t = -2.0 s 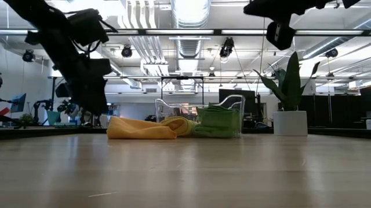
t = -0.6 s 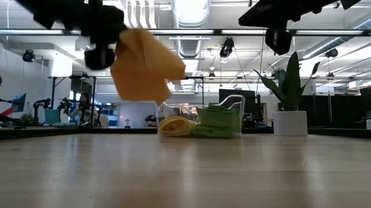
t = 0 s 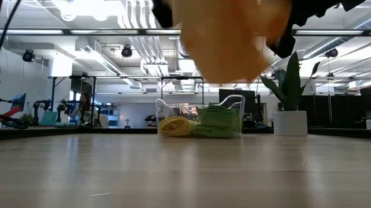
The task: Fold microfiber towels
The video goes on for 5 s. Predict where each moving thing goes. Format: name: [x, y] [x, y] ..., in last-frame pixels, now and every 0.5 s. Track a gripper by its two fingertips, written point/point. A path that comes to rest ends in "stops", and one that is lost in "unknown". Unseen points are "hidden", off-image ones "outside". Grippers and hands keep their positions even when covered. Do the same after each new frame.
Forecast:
orange microfiber towel: [229, 32] [196, 94] [169, 113] [141, 133] [130, 140] [130, 140] [138, 132] [152, 117] [175, 74] [175, 63] [174, 52]
robot's left gripper: outside [181, 36]/[178, 30] [118, 88]/[104, 68] [14, 109]/outside [4, 88]/outside [6, 94]/outside [5, 94]/outside [22, 79]/outside outside outside outside
robot's right gripper: [245, 29]/[245, 29] [260, 39]/[259, 39] [257, 40]/[257, 41] [253, 61]/[243, 70] [180, 104]/[175, 98] [191, 137]/[181, 128] [193, 148]/[189, 142] [178, 69]/[178, 69] outside outside outside

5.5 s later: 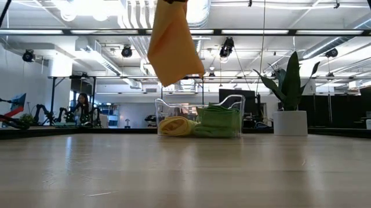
orange microfiber towel: [174, 40] [169, 33] [163, 25] [163, 22] [182, 27] [252, 34] [229, 41] [212, 42] [209, 40] [207, 39] [206, 38]
robot's left gripper: outside outside outside outside outside outside outside outside outside [183, 1]/outside [183, 1]/outside

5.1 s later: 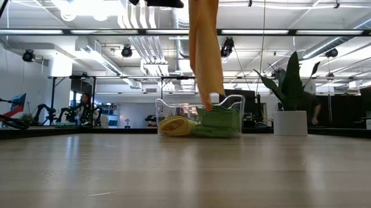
orange microfiber towel: [205, 38] [203, 37] [201, 36] [183, 38] [190, 49] [196, 61] [198, 71] [196, 75] [200, 86] [198, 104] [193, 126]
robot's left gripper: [183, 4]/outside [187, 8]/[197, 3] [182, 0]/[183, 0] outside outside outside [168, 18]/[169, 18] [171, 30]/[171, 30] [163, 50]/[163, 50] [154, 52]/[153, 51] [158, 25]/outside
robot's right gripper: outside outside outside outside outside outside [225, 10]/[225, 10] [222, 22]/[222, 22] [234, 29]/[234, 29] [253, 48]/[253, 48] [257, 92]/[257, 92]

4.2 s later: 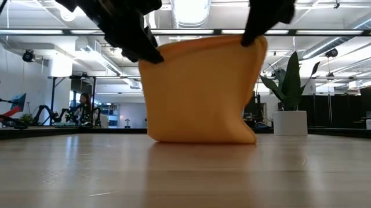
orange microfiber towel: [201, 91] [196, 113] [191, 135] [187, 157] [187, 157] [193, 156] [197, 156] stops
robot's left gripper: [161, 62]/[160, 61] [152, 38]/[144, 28] [161, 31]/outside [141, 82]/[113, 56] [143, 118]/[130, 102] [143, 143]/[134, 133] [157, 93]/[158, 65] [140, 115]/[154, 93] [133, 140]/[152, 124] [141, 153]/[157, 139] [153, 141]/[153, 141]
robot's right gripper: [245, 44]/[245, 44] [254, 53]/[254, 53] [261, 115]/[261, 115] [262, 21]/[263, 57] [222, 106]/[229, 110] [251, 143]/[249, 147] [233, 78]/[234, 90] [213, 95]/[221, 107] [211, 85]/[217, 100] [219, 73]/[224, 93] [234, 36]/[239, 66]

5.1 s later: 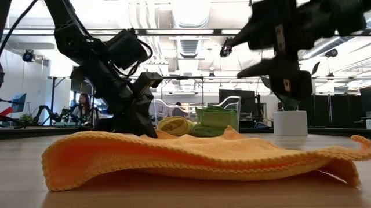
orange microfiber towel: [197, 155] [194, 151] [194, 134] [196, 135] [197, 130] [197, 123] [202, 132] [209, 145] [210, 150] stops
robot's left gripper: [154, 139]/[155, 138] [165, 120]/[165, 120] [172, 74]/[172, 74] [167, 77]/[167, 77] [163, 89]/[163, 89] [164, 41]/[164, 41] [142, 88]/[142, 88] [138, 132]/[138, 132] [138, 124]/[113, 126] [129, 111]/[103, 99] [152, 89]/[152, 69]
robot's right gripper: [229, 46]/[237, 73] [233, 118]/[249, 141] [242, 140]/[259, 156] [241, 127]/[257, 143] [239, 64]/[248, 79] [262, 75]/[272, 88] [268, 71]/[278, 85] [275, 62]/[285, 79] [273, 56]/[282, 74] [250, 2]/[242, 19] [210, 46]/[200, 56]

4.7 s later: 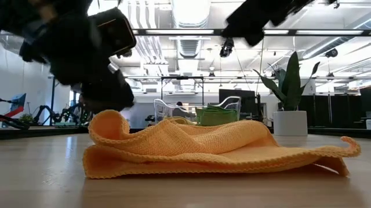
orange microfiber towel: [209, 149] [209, 149] [209, 149] [209, 149] [209, 149] [208, 148] [208, 144] [213, 141] [219, 141] [229, 145] [221, 152]
robot's left gripper: [132, 103]/[120, 82] [151, 100]/[153, 80] [143, 122]/[146, 103] [138, 130]/[141, 112] [136, 133]/[139, 115] [134, 137]/[137, 120] [130, 141]/[133, 125] [129, 143]/[131, 128] [130, 143]/[132, 128] [129, 144]/[130, 129] [161, 96]/[156, 80]
robot's right gripper: [227, 22]/[222, 33] [202, 69]/[188, 80] [175, 119]/[166, 127] [182, 127]/[172, 134] [181, 129]/[176, 132] [172, 124]/[172, 124] [194, 101]/[194, 101] [247, 93]/[247, 93] [289, 84]/[289, 84] [342, 92]/[327, 102] [274, 63]/[260, 82]

